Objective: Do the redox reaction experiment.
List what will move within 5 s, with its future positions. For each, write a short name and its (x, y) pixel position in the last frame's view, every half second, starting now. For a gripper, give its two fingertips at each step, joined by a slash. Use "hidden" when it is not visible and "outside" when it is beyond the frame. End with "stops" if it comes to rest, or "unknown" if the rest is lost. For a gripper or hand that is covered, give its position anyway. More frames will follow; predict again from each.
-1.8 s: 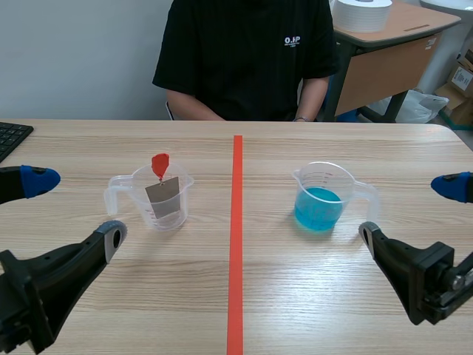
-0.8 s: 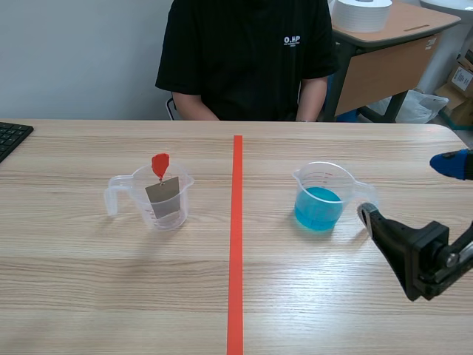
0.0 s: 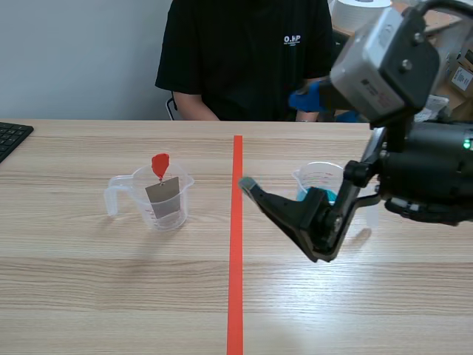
metal plate with red tab: (164, 195) (164, 195) (164, 195) (166, 192) (168, 188) (173, 171) (182, 135) (190, 99) (243, 86) (316, 103) (339, 117)
robot's right gripper: (245, 185)/(290, 110) (198, 208)/(231, 139) (156, 208)/(185, 142) (153, 182)/(179, 123) (163, 161)/(173, 139) (167, 143)/(168, 141) (162, 124)/(163, 122) (152, 27)/(154, 25) outside (355, 17)/(356, 16) (363, 42)/(364, 40)

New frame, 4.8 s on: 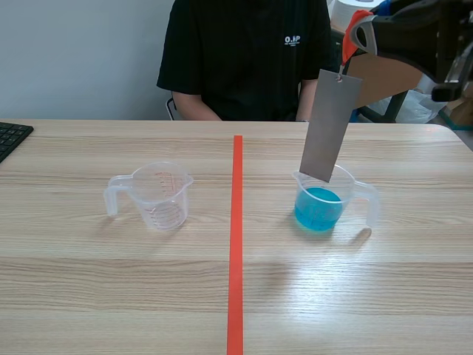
metal plate with red tab: (332, 115) (350, 119) (355, 117) (357, 113) (358, 111) stops
robot's left gripper: outside outside outside (75, 221)/(75, 221) (199, 180)/(199, 180) (249, 180)/(249, 180) (290, 152)/(290, 152) (308, 145)/(308, 145) (306, 152)/(306, 152) (312, 154)/(312, 154) (311, 150)/(311, 150)
robot's right gripper: (359, 34)/(360, 33) (377, 50)/(378, 49) (385, 41)/(386, 40) (385, 40)/(386, 39) (385, 40)/(386, 39) (385, 40)/(386, 39) (385, 40)/(386, 39) (385, 37)/(386, 36) stops

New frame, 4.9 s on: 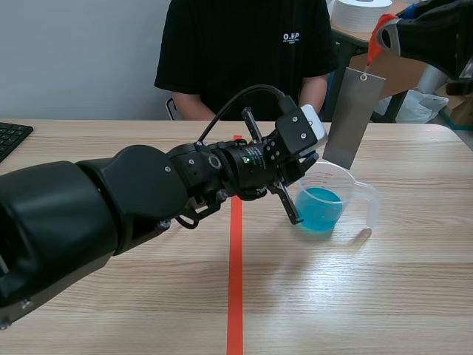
metal plate with red tab: (356, 109) (356, 109) (356, 108) (355, 107) (356, 108) (363, 130) (356, 130) (353, 125) (347, 125) (337, 152) (329, 176)
robot's left gripper: (311, 150)/(311, 150) (311, 150)/(311, 150) (306, 152)/(306, 152) (215, 156)/(215, 156) (66, 258)/(66, 258) outside outside stops
robot's right gripper: (385, 36)/(386, 35) (385, 36)/(386, 35) (385, 35)/(386, 34) (385, 34)/(386, 33) (385, 35)/(386, 34) (385, 69)/(386, 68) (377, 71)/(378, 70) (382, 62)/(383, 61) (381, 64)/(382, 63) (358, 118)/(359, 117) (346, 134)/(347, 133)

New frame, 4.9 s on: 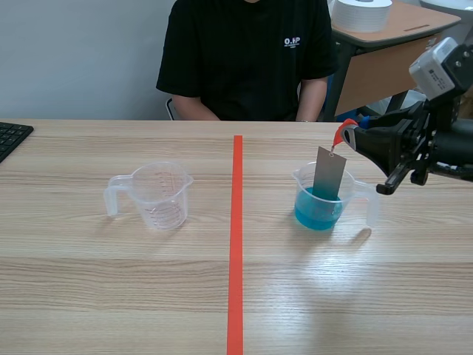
metal plate with red tab: (329, 176) (329, 176) (329, 176) (329, 176) (329, 168) (336, 142) (340, 121) (344, 115) (348, 112) stops
robot's left gripper: outside outside outside outside outside outside outside outside outside outside (51, 220)/(51, 220)
robot's right gripper: (346, 134)/(347, 133) (346, 134)/(347, 133) (346, 134)/(347, 133) (346, 134)/(347, 133) (345, 125)/(346, 124) (363, 87)/(365, 86) (377, 53)/(379, 52) (389, 34)/(390, 33) (389, 36)/(390, 35) stops

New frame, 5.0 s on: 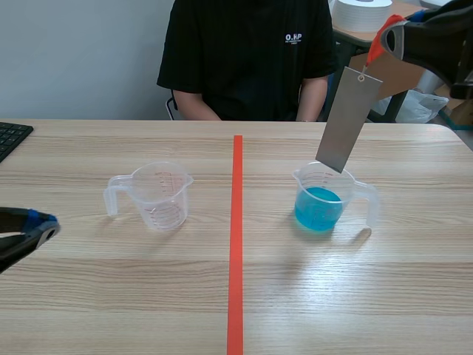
robot's left gripper: (51, 220)/(51, 220) (165, 147)/(165, 147) (225, 155)/(225, 155) (269, 152)/(269, 152) (294, 153)/(294, 153) (302, 149)/(302, 149) (302, 149)/(302, 149) (302, 149)/(302, 149) (283, 148)/(283, 148) (176, 149)/(176, 149) (31, 273)/(31, 273)

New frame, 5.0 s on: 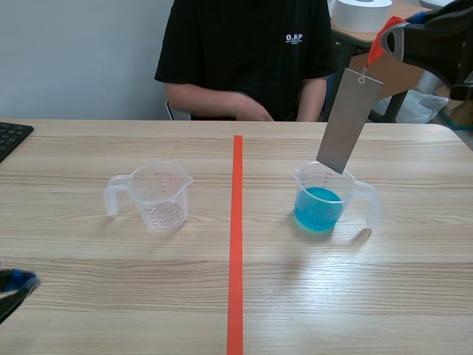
metal plate with red tab: (351, 112) (353, 118) (341, 146) (331, 170) (329, 174) (330, 174) (330, 174) (333, 163) (338, 150) (344, 128) (354, 97)
robot's left gripper: (31, 273)/(31, 273) outside outside stops
robot's right gripper: (389, 40)/(390, 39) (391, 48)/(392, 47) (373, 87)/(374, 86) (350, 131)/(351, 130) (346, 131)/(347, 130) (346, 131)/(347, 131) (346, 131)/(347, 131) (347, 131)/(348, 130) (358, 102)/(359, 101) (375, 66)/(376, 65) (394, 25)/(395, 24)

